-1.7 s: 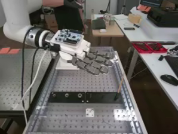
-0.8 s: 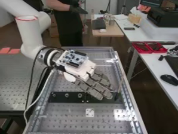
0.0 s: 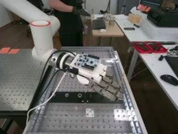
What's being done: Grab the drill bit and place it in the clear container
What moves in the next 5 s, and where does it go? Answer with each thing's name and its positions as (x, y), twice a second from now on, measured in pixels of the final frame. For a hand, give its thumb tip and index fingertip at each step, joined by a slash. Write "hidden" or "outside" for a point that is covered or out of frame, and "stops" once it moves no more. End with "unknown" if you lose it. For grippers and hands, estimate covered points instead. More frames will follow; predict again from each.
five-fingered robot hand: (109, 88)/(119, 88) (107, 90)/(114, 90) (105, 92)/(111, 92) (104, 93)/(109, 93) (104, 93)/(110, 94) (105, 93)/(111, 94) (105, 93)/(112, 94) (105, 93)/(113, 94) (105, 93)/(114, 94) (108, 74)/(117, 73) (107, 68)/(117, 68)
black-gloved human hand on the right: (85, 13)/(91, 16) (85, 15)/(90, 17) (85, 16)/(90, 19) (86, 17)/(91, 20) (86, 17)/(91, 20) (86, 17)/(91, 20) (86, 17)/(91, 20) (86, 17)/(91, 20) (86, 17)/(92, 20) (86, 6)/(91, 7) (86, 9)/(91, 11)

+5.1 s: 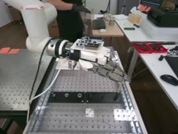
five-fingered robot hand: (107, 68)/(117, 69) (105, 81)/(114, 81) (103, 93)/(112, 94) (103, 93)/(112, 94) (104, 94)/(112, 94) (104, 94)/(113, 94) (104, 94)/(113, 94) (105, 92)/(112, 93) (106, 79)/(114, 79) (106, 56)/(115, 55) (105, 33)/(113, 31)
black-gloved human hand on the right: (86, 10)/(91, 12) (86, 14)/(91, 16) (85, 18)/(91, 21) (85, 18)/(91, 21) (86, 18)/(91, 21) (86, 18)/(91, 21) (86, 18)/(91, 21) (86, 16)/(91, 19) (85, 7)/(91, 9) outside outside

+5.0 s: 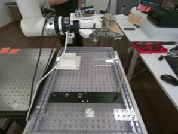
five-fingered robot hand: (105, 33)/(113, 31) (106, 37)/(114, 36) (107, 42)/(114, 41) (107, 49)/(113, 48) (106, 54)/(114, 53) (106, 49)/(116, 48) (105, 31)/(117, 28) (98, 18)/(114, 14) stops
black-gloved human hand on the right: outside outside (86, 4)/(91, 5) (87, 6)/(92, 8) (87, 7)/(92, 9) (86, 4)/(91, 6) outside outside outside outside outside
human hand on the left: outside outside outside outside outside (87, 29)/(86, 33) outside (95, 24)/(99, 23) stops

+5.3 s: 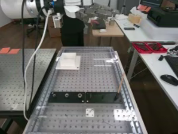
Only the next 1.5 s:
five-fingered robot hand: (97, 16)/(112, 12) (95, 12)/(112, 7) (93, 7)/(111, 4) (87, 3)/(104, 1)

